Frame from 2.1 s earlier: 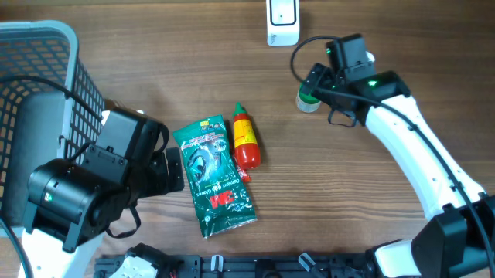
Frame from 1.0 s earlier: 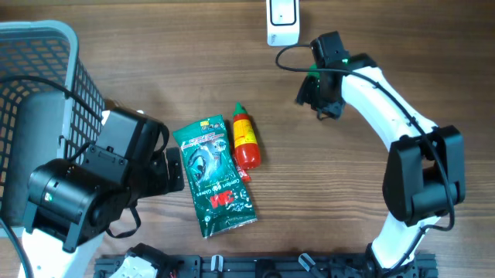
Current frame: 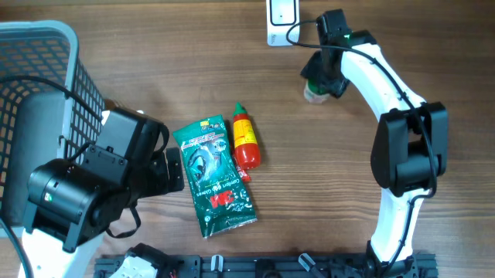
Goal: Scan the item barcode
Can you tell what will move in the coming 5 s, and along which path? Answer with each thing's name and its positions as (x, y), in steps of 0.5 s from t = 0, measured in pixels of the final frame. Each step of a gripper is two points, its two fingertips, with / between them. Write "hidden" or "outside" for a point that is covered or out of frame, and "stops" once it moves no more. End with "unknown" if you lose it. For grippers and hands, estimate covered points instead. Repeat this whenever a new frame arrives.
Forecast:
small jar with green lid: (316, 91) (318, 111) (315, 116) (307, 121) (305, 123) (304, 124) (283, 139) (251, 163) (250, 164) (258, 158) hidden
robot's right gripper: (309, 78)/(330, 90) (303, 121)/(334, 115) (303, 95)/(327, 120) (295, 118)/(321, 125) (287, 108)/(321, 117) (294, 119)/(319, 126) (282, 137)/(304, 147) (233, 160)/(257, 169) (233, 163)/(257, 171) (245, 127)/(269, 131) (260, 10)/(287, 12)

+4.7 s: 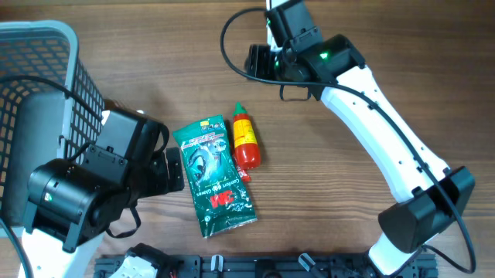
small jar with green lid: hidden hidden hidden hidden (487, 113) (492, 122) (492, 122) hidden hidden hidden hidden
robot's right gripper: (250, 61)/(276, 63) outside (274, 14)/(297, 12) (448, 48)/(472, 63) (487, 99)/outside outside (407, 70)/(437, 107) (400, 80)/(441, 105) (399, 82)/(443, 103) (396, 91)/(439, 111) (328, 122)/(361, 133)

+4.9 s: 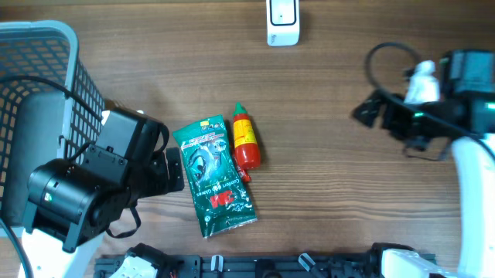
red sauce bottle with yellow label: (245, 139) (247, 139) (248, 138) (260, 141) (262, 129) (254, 114) (254, 114) (259, 101) (278, 55) (291, 22) (306, 17)
robot's right gripper: (348, 116)/(382, 132) (243, 131)/(278, 126) (241, 153)/(269, 144) (255, 162)/(274, 157) (261, 151)/(267, 155) (255, 136)/(256, 142) (255, 136)/(257, 142) (255, 135)/(255, 139) (270, 93)/(287, 89) (280, 37)/(301, 35) (282, 39)/(302, 38)

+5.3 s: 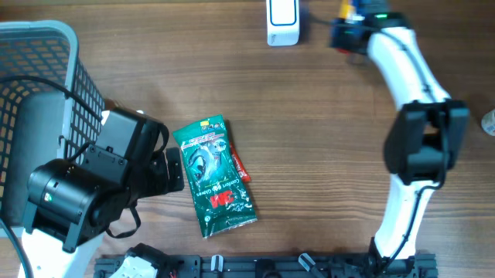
red sauce bottle with yellow label: (346, 22) (466, 79) (489, 103) stops
green 3M gloves packet: (215, 175) (215, 175) (215, 175) (215, 175) (215, 175) (218, 172) (242, 150) (285, 165) (283, 171) (284, 161) (287, 141)
robot's right gripper: (345, 41)/(366, 46) (453, 97)/(471, 110) (433, 53)/(463, 77) (250, 113)/(278, 112) (211, 159)/(237, 155) (215, 164)/(229, 162) (254, 128)/(254, 128) (297, 159)/(297, 160) (296, 168)/(296, 169) (292, 158)/(292, 158) (296, 142)/(296, 142)

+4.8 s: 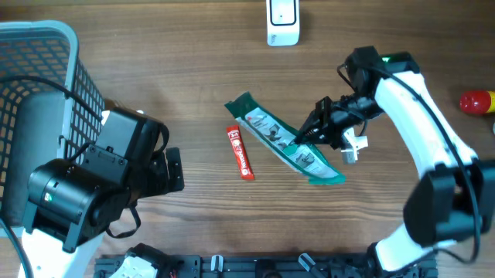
green 3M gloves packet: (285, 140) (292, 142) (291, 141) (287, 128) (274, 104) (278, 84) (282, 64) (376, 60) (447, 70) (454, 75) (453, 75)
robot's right gripper: (296, 141)/(296, 141) (303, 144)/(303, 144) (302, 144)/(302, 144) (308, 126)/(308, 127) (301, 92)/(301, 93) (281, 39)/(282, 39) (281, 41)/(281, 41) (404, 40)/(404, 41) (475, 69)/(479, 84) (453, 38)/(468, 75) (279, 91)/(308, 94)

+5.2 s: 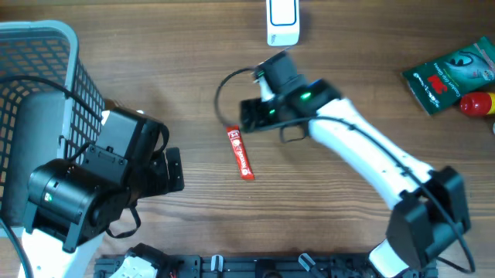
red stick sachet: (241, 153) (241, 153) (241, 153) (239, 154) (238, 151) (243, 134) (257, 114) (245, 73) (231, 56) (234, 50) (241, 46)
robot's right gripper: (240, 119)/(273, 113) (232, 151)/(253, 142) (228, 164)/(247, 154) (240, 157)/(241, 157) (242, 151)/(242, 151) (236, 138)/(236, 139) (261, 126)/(261, 126) (245, 72)/(245, 72) (222, 41)/(222, 40) (230, 59)/(230, 58) (245, 49)/(245, 49)

